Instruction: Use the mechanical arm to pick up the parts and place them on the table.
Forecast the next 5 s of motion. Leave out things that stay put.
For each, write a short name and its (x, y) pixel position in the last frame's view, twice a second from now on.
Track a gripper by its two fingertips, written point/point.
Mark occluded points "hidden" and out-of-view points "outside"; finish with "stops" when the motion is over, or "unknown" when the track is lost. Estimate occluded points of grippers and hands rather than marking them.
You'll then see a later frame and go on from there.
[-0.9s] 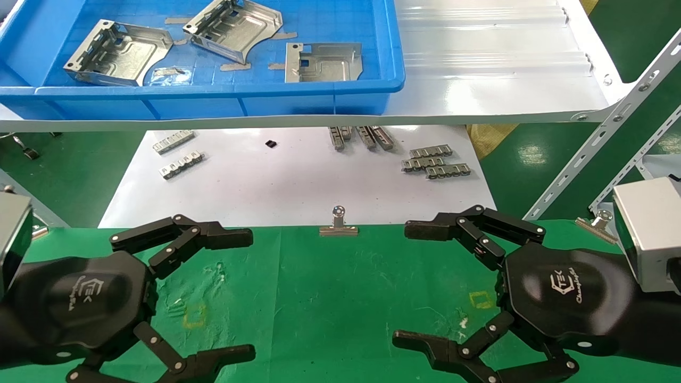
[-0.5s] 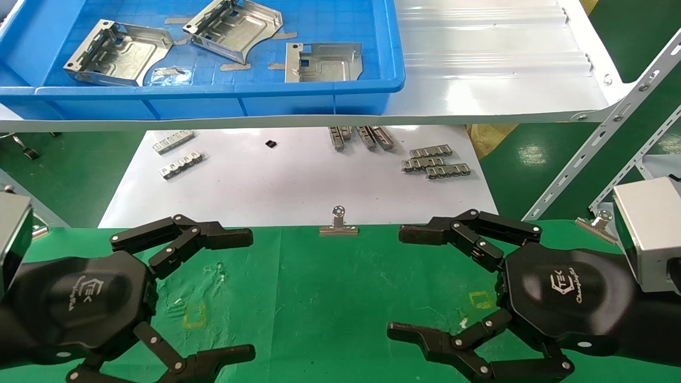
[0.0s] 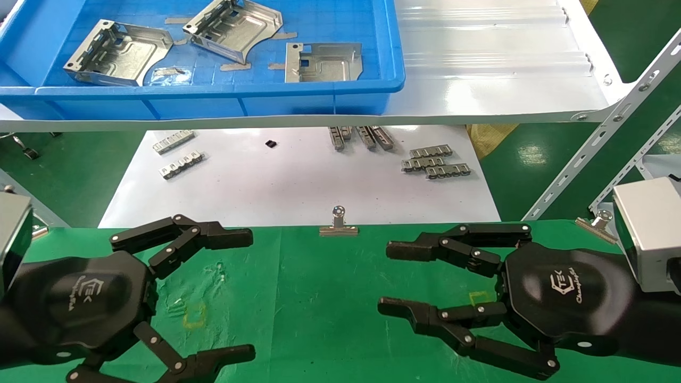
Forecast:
silver metal bracket: (234, 28) (234, 28) (234, 28) (234, 28) (238, 30) (251, 39) (250, 49) (248, 59) (222, 158) (200, 274) (198, 312)
robot's left gripper: (241, 348)/(240, 252) (253, 250)/(241, 173) (282, 37)/outside (242, 16)/outside (242, 37)/(211, 15) (240, 33)/(223, 21) outside outside (204, 121)/(202, 111) (199, 252)/(199, 244) (196, 296)/(197, 288)
robot's right gripper: (384, 311)/(389, 250) (381, 288)/(382, 268) (381, 281)/(381, 275) (381, 281)/(381, 275) (381, 289)/(382, 268) (385, 312)/(390, 249) (395, 335)/(401, 235) (398, 341)/(405, 231) stops

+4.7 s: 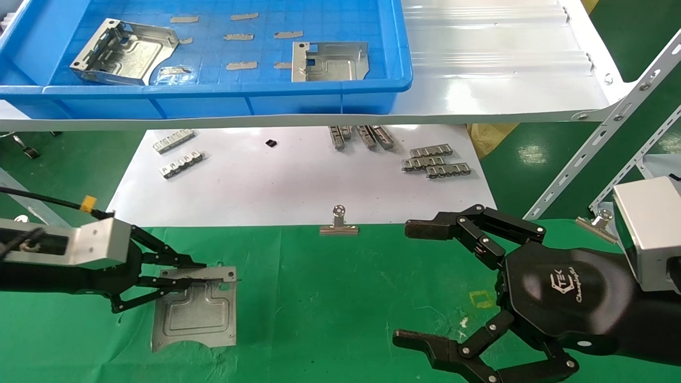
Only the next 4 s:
silver metal bracket: (196, 309) (199, 314) (202, 320) stops
robot's left gripper: (197, 275)/(198, 268) (197, 301)/(199, 293) (199, 288)/(201, 271) (200, 293)/(200, 257) (220, 294)/(217, 245) (239, 291)/(233, 235) (246, 297)/(240, 231) (243, 332)/(240, 245) (239, 357)/(240, 256)

